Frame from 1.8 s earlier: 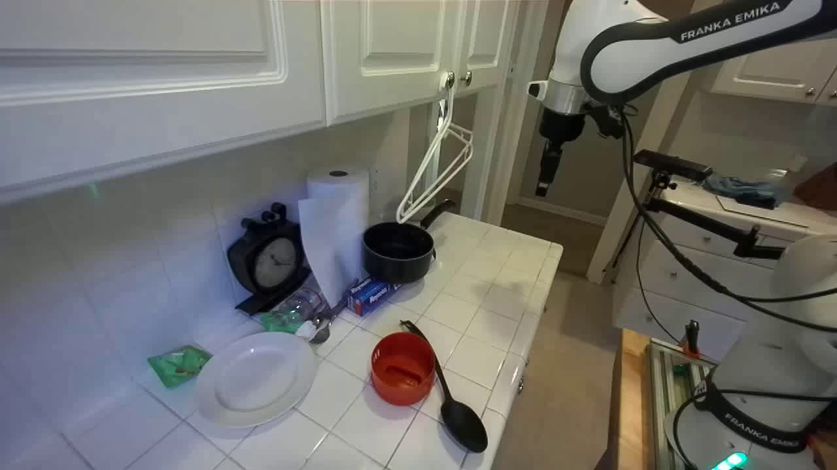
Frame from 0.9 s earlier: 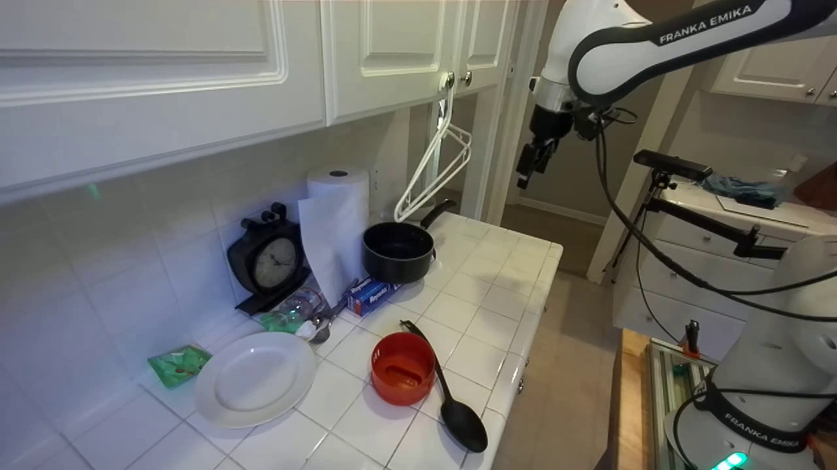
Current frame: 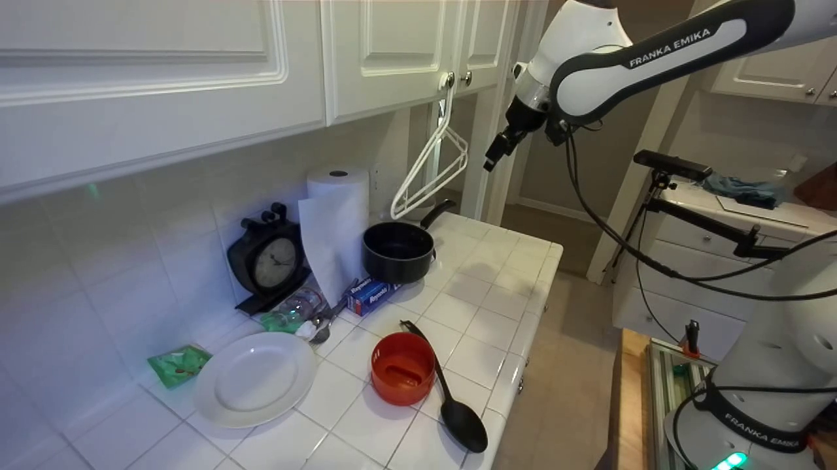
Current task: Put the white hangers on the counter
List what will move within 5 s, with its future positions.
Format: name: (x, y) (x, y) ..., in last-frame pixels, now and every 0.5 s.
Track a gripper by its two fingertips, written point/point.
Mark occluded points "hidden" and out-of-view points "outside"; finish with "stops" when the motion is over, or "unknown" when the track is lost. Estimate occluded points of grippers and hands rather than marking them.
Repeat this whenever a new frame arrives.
gripper: (506, 153)/(488, 168) (503, 151)/(489, 169) (503, 152)/(488, 169) (495, 140)/(477, 155) (486, 149)/(467, 161) (488, 151)/(468, 162) (483, 160)/(462, 168) (475, 160)/(451, 166) (461, 161)/(436, 164) (446, 157)/(420, 156) (435, 158)/(408, 154)

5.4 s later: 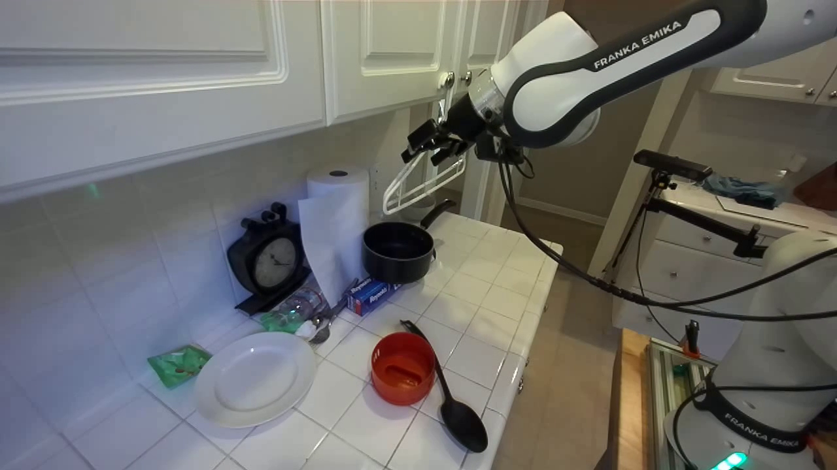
white plastic hanger: (430, 159) (433, 159) (429, 158) (430, 156) (431, 154) (430, 152) (434, 151) (440, 148) (444, 141) (450, 132) (454, 135)
white plastic hanger: (428, 151) (430, 153) (426, 153) (429, 153) (430, 152) (429, 150) (432, 148) (439, 145) (442, 137) (448, 129) (452, 133)
gripper: (432, 161)/(406, 158) (425, 161)/(398, 158) (417, 162)/(397, 160) (414, 160)/(408, 160) (415, 156)/(414, 155) (414, 149)/(413, 149) (421, 144)/(420, 144) (429, 134)/(428, 133) (429, 130)/(428, 129) (433, 126)/(431, 125) (437, 130)/(435, 129)

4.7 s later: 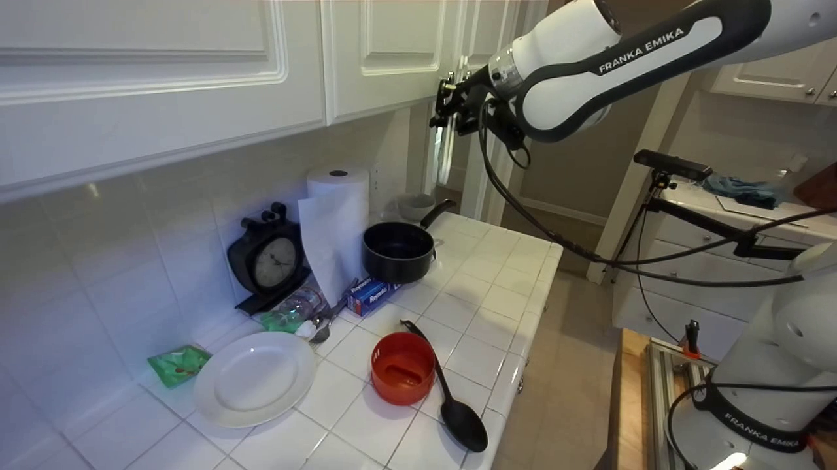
white plastic hanger: (451, 132) (455, 136) (462, 142) (463, 153) (465, 167) (464, 187) (463, 207) (465, 220) (468, 217) (471, 214) (477, 223)
white plastic hanger: (449, 129) (454, 135) (459, 141) (462, 151) (463, 164) (465, 182) (466, 201) (469, 212) (473, 210) (476, 208) (482, 217)
gripper: (433, 125)/(432, 124) (439, 133)/(438, 131) (443, 141)/(441, 140) (448, 157)/(446, 156) (450, 172)/(448, 171) (452, 187)/(450, 186) (452, 202)/(450, 202) (456, 214)/(455, 214) (458, 213)/(456, 213) (466, 201)/(465, 201) (493, 200)/(491, 200)

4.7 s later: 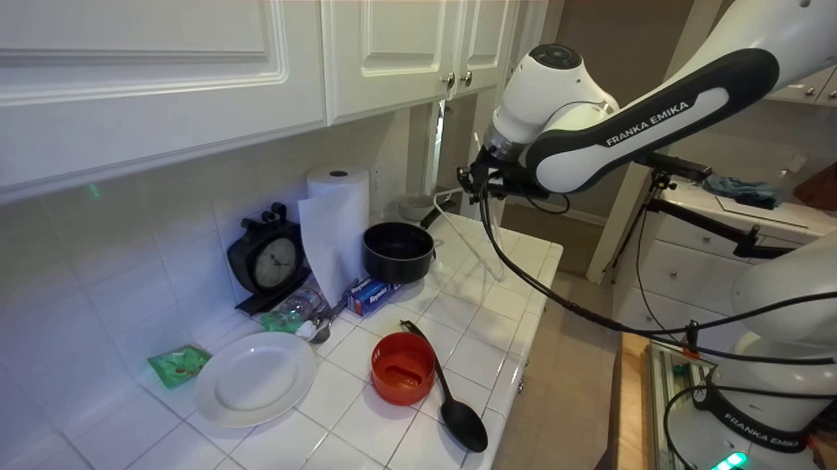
white plastic hanger: (472, 213) (480, 228) (487, 242) (484, 251) (476, 257) (472, 259) (468, 259) (466, 266) (472, 276) (479, 277) (480, 277)
white plastic hanger: (477, 208) (485, 221) (493, 235) (488, 245) (479, 251) (476, 253) (472, 254) (466, 260) (462, 267) stops
gripper: (474, 201)/(472, 200) (499, 201)/(497, 201) (491, 225)/(490, 225) (484, 237)/(482, 237) (475, 244)/(474, 244) (476, 246)/(474, 246) (472, 246)/(470, 247) (468, 250)/(465, 250) (474, 244)/(454, 250) (477, 237)/(444, 246) (476, 237)/(444, 249)

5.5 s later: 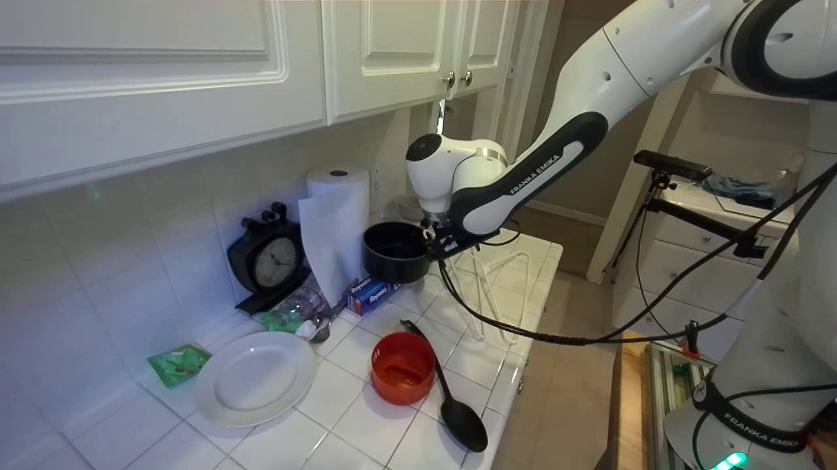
white plastic hanger: (462, 270) (462, 273) (464, 274) (471, 275) (477, 274) (477, 274) (478, 274) (479, 274) (481, 276) stops
gripper: (476, 247)/(445, 262) (473, 251)/(443, 266) (472, 257)/(444, 271) (468, 263)/(456, 270) (462, 260)/(462, 260) (464, 259)/(462, 260) (471, 258)/(462, 263) (475, 253)/(459, 263) (480, 251)/(454, 269) (477, 257)/(458, 271) (470, 261)/(465, 265)

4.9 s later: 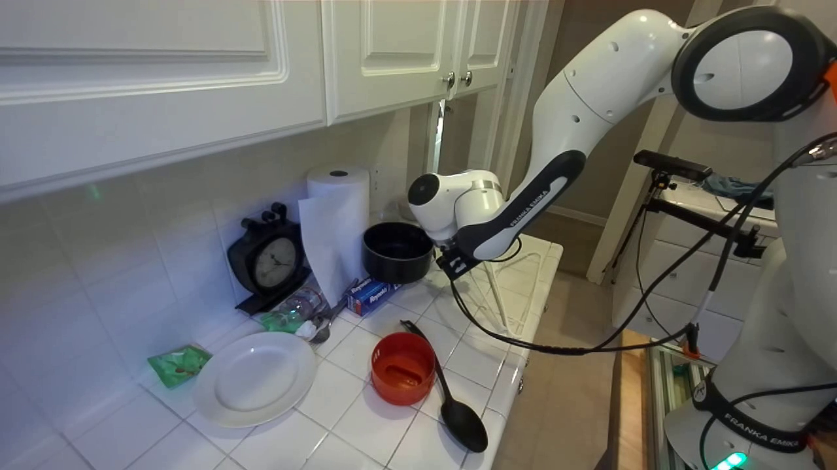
white plastic hanger: (484, 277) (497, 266) (498, 265) (499, 264) (503, 263) (507, 263) (511, 262) stops
gripper: (472, 261)/(464, 266) (467, 258)/(464, 260) (469, 257)/(467, 259) (477, 256)/(475, 257) (482, 254)/(480, 255) (479, 252)/(476, 254) (481, 252)/(477, 254) (483, 244)/(467, 253) (485, 242)/(458, 258) (482, 232)/(454, 247) (484, 226)/(455, 241)

